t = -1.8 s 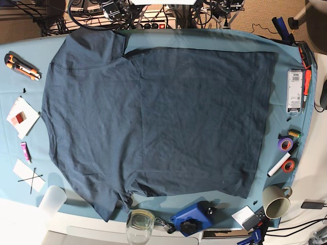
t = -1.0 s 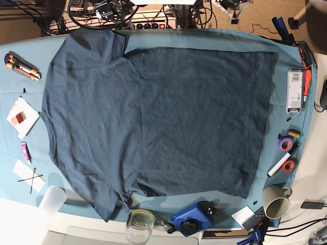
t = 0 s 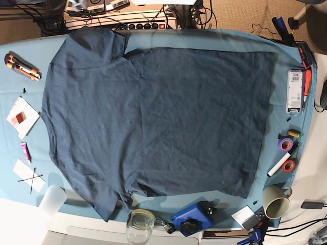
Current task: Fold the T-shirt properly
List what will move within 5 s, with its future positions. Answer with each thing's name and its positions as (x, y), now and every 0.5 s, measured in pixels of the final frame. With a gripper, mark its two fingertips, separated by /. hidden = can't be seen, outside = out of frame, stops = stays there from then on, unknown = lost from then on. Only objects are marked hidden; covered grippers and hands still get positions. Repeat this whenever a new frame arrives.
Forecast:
robot's left gripper: outside outside (266, 11)/(266, 11) (266, 13)/(266, 13) (266, 13)/(266, 13) (271, 30)/(266, 30) (267, 52)/(266, 52) (275, 64)/(275, 64) (285, 66)/(282, 67) (277, 63)/(274, 65) (268, 61)/(266, 62)
robot's right gripper: outside (60, 7)/(60, 7) (44, 23)/(33, 26) (54, 37)/(46, 36) (75, 40)/(68, 40) (87, 41)/(81, 40) stops

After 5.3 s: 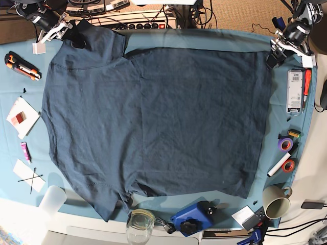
dark blue T-shirt: (150, 119) (150, 119) (150, 119) (150, 119) (150, 119) (150, 119) (153, 104) (156, 94) (154, 100) (153, 105) (153, 111)
robot's left gripper: (277, 68)/(272, 70) (277, 71)/(261, 70) (277, 65)/(261, 66) (261, 60)/(249, 61) (259, 70)/(256, 70) (257, 70)/(257, 70) (262, 53)/(261, 53) (274, 33)/(273, 33) (276, 55)/(275, 55) (267, 75)/(266, 75) (269, 94)/(268, 94)
robot's right gripper: (88, 39)/(82, 38) (88, 39)/(82, 38) (88, 39)/(82, 38) (89, 39)/(83, 38) (89, 39)/(83, 39) (87, 36)/(87, 36) (73, 26)/(72, 26) (67, 14)/(66, 14) (64, 31)/(64, 31) (69, 54)/(69, 54) (63, 75)/(63, 75)

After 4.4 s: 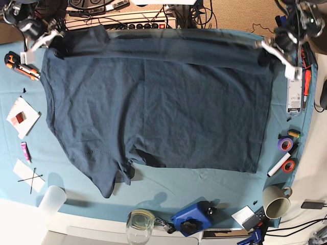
dark blue T-shirt: (153, 104) (153, 110) (153, 116) (154, 119) (153, 122) stops
robot's left gripper: (263, 66)/(262, 66) (269, 90)/(267, 90) (261, 105)/(260, 105) (266, 115)/(265, 115) (265, 126)/(264, 126) (265, 128)/(264, 128) (272, 127)/(260, 126) (286, 116)/(275, 118) (273, 102)/(262, 103) (265, 103)/(255, 104) (261, 100)/(251, 99)
robot's right gripper: (68, 49)/(68, 49) (64, 73)/(64, 73) (70, 89)/(70, 89) (80, 108)/(80, 108) (79, 116)/(79, 116) (78, 116)/(78, 116) (76, 118)/(70, 117) (63, 123)/(56, 123) (38, 113)/(32, 111) (42, 96)/(36, 93) (56, 84)/(48, 80)

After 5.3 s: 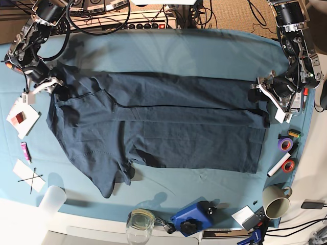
dark blue T-shirt: (152, 122) (152, 121) (154, 113) (158, 100) (158, 92) (157, 90) (157, 90) (157, 90) (157, 90) (157, 90) (160, 89)
robot's left gripper: (261, 100)/(251, 99) (257, 97)/(255, 97) (264, 87)/(262, 87) (274, 67)/(272, 67) (275, 59)/(274, 59) (280, 60)/(270, 59) (284, 81)/(274, 78) (284, 98)/(273, 95) (286, 99)/(275, 96) (285, 98)/(273, 96) (278, 96)/(267, 94)
robot's right gripper: (72, 91)/(64, 88) (73, 88)/(72, 87) (66, 77)/(65, 77) (70, 72)/(70, 71) (70, 56)/(69, 56) (67, 59)/(62, 58) (37, 71)/(33, 71) (45, 101)/(39, 101) (62, 142)/(52, 142) (76, 127)/(69, 127) (85, 112)/(85, 112)

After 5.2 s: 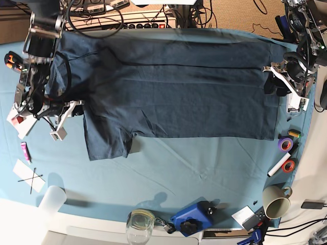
dark blue T-shirt: (161, 88) (161, 88) (161, 87) (161, 87) (161, 87) (161, 87) (161, 87) (161, 87) (161, 87) (163, 87) (166, 82)
robot's left gripper: (278, 96)/(267, 94) (278, 96)/(267, 94) (278, 96)/(267, 94) (278, 96)/(267, 94) (278, 97)/(267, 95) (277, 109)/(266, 106) (280, 135)/(266, 132) (274, 135)/(263, 136) (260, 130)/(260, 130) (267, 124)/(266, 125) (283, 125)/(283, 125)
robot's right gripper: (85, 106)/(84, 106) (89, 86)/(88, 86) (81, 102)/(77, 103) (59, 119)/(50, 120) (72, 132)/(65, 131) (90, 129)/(84, 127) (91, 127)/(85, 124) (92, 127)/(86, 125) (90, 125)/(90, 125) (84, 134)/(84, 134) (85, 115)/(85, 115)

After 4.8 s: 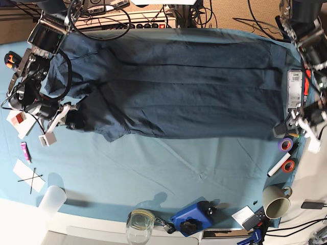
dark blue T-shirt: (166, 86) (167, 76) (163, 64) (162, 63) (162, 63) (161, 63) (161, 63) (161, 63) (161, 63) (161, 63) (156, 63)
robot's left gripper: (275, 138)/(275, 138) (294, 118)/(293, 119) (290, 92)/(290, 92) (288, 82)/(288, 82) (293, 89)/(287, 89) (296, 73)/(284, 69) (289, 76)/(277, 75) (285, 71)/(275, 73) (278, 71)/(272, 72) (269, 71)/(267, 71) (255, 86)/(253, 85)
robot's right gripper: (85, 121)/(84, 121) (72, 103)/(72, 103) (63, 79)/(63, 79) (63, 66)/(62, 66) (64, 66)/(60, 66) stops

